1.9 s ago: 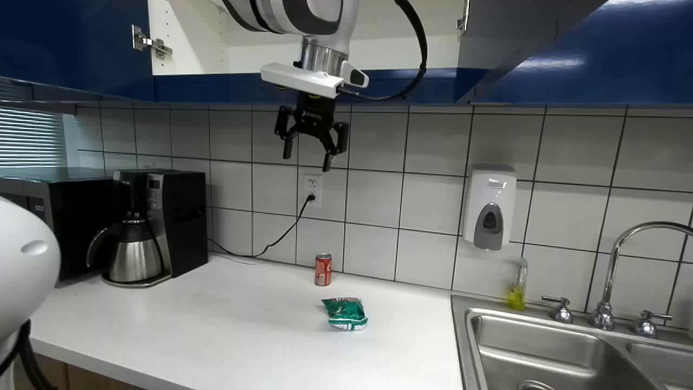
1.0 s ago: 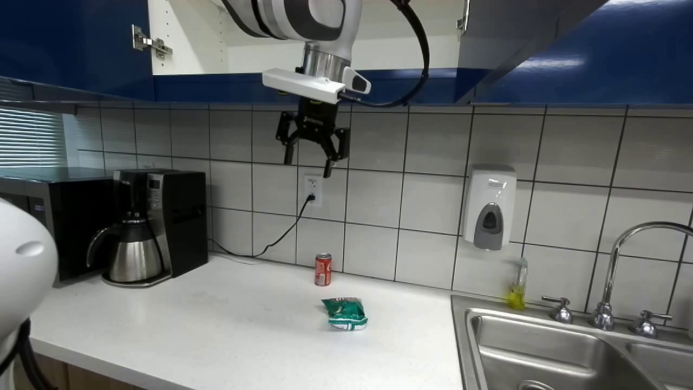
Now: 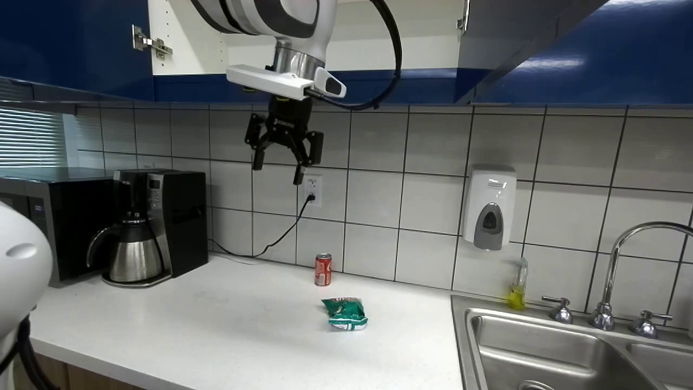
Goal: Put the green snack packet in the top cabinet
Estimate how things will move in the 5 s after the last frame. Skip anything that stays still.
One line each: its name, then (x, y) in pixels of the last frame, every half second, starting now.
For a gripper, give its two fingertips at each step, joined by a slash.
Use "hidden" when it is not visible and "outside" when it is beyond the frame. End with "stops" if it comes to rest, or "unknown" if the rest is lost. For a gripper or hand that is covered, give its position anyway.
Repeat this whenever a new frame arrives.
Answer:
gripper: (298, 184)/(259, 171) (297, 213)/(257, 198) (313, 251)/(273, 234) (338, 277)/(298, 264) (360, 288)/(322, 279) (368, 294)/(332, 288) (373, 300)/(339, 294) (371, 299)/(339, 294) (367, 301)/(336, 296) (366, 302)/(335, 298) (365, 306)/(334, 302)

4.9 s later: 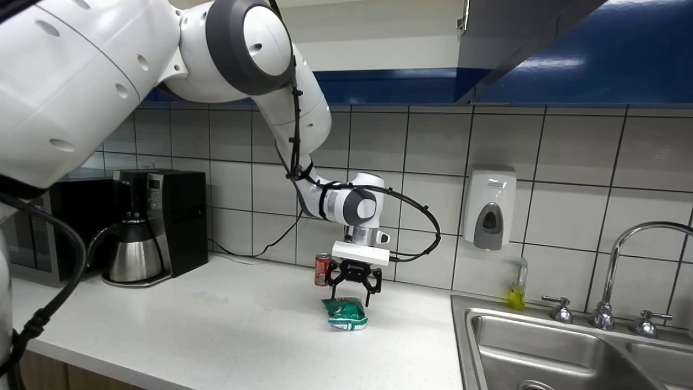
green snack packet: (345, 313) (345, 313) (345, 311) (346, 308) (348, 307) (352, 301) (353, 291) (350, 283) (336, 283) (320, 284) (294, 284)
gripper: (365, 305)/(334, 300) (362, 312)/(335, 308) (354, 312)/(344, 311) (352, 308)/(351, 307) (353, 307)/(352, 306) (357, 300)/(355, 300) (360, 286)/(359, 286) (356, 281)/(354, 281) (344, 281)/(343, 281) (324, 283)/(322, 282) (299, 282)/(298, 282)

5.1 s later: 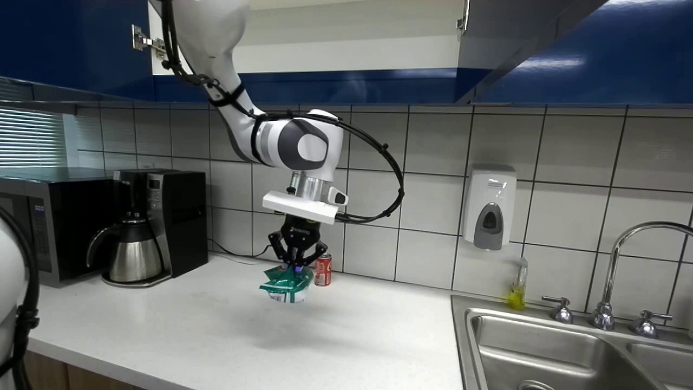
green snack packet: (287, 284) (266, 283) (258, 274) (251, 255) (251, 223) (262, 180) (262, 155) (256, 136) (255, 118) (254, 99) (251, 79)
gripper: (292, 281)/(290, 281) (270, 281)/(268, 281) (261, 272)/(259, 271) (255, 254)/(253, 253) (254, 223)/(252, 222) (266, 176)/(264, 175) (264, 153)/(262, 153) (257, 134)/(255, 134) (257, 112)/(255, 112) (254, 95)/(252, 95) (252, 76)/(250, 76)

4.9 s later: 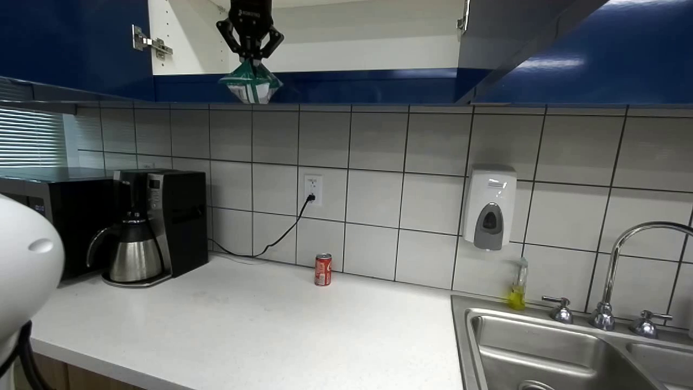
green snack packet: (252, 82) (243, 54) (244, 35) (260, 36) (282, 45) (298, 50) (310, 54) (321, 60) stops
gripper: (252, 79)/(250, 79) (244, 52)/(242, 51) (245, 32)/(243, 32) (260, 33)/(259, 33) (283, 41)/(281, 41) (300, 50)/(298, 50) (312, 51)/(310, 51) (325, 60)/(323, 60) (335, 63)/(321, 65) (344, 57)/(312, 60) (344, 51)/(311, 55)

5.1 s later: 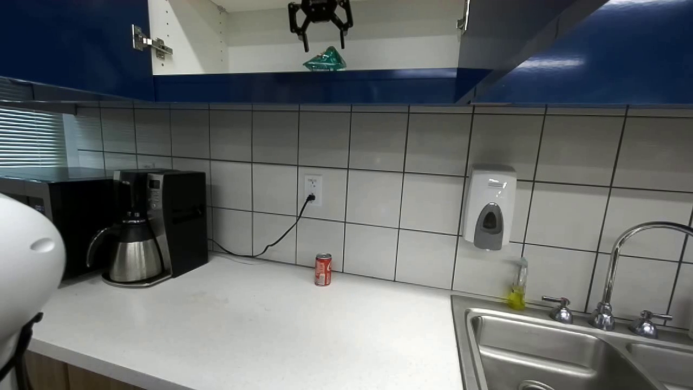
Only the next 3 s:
gripper: (342, 48)/(309, 52) (329, 32)/(294, 36) (303, 21)/(265, 24) (272, 28)/(230, 27) (252, 54)/(208, 48) (238, 81)/(193, 71) (232, 105)/(186, 92)

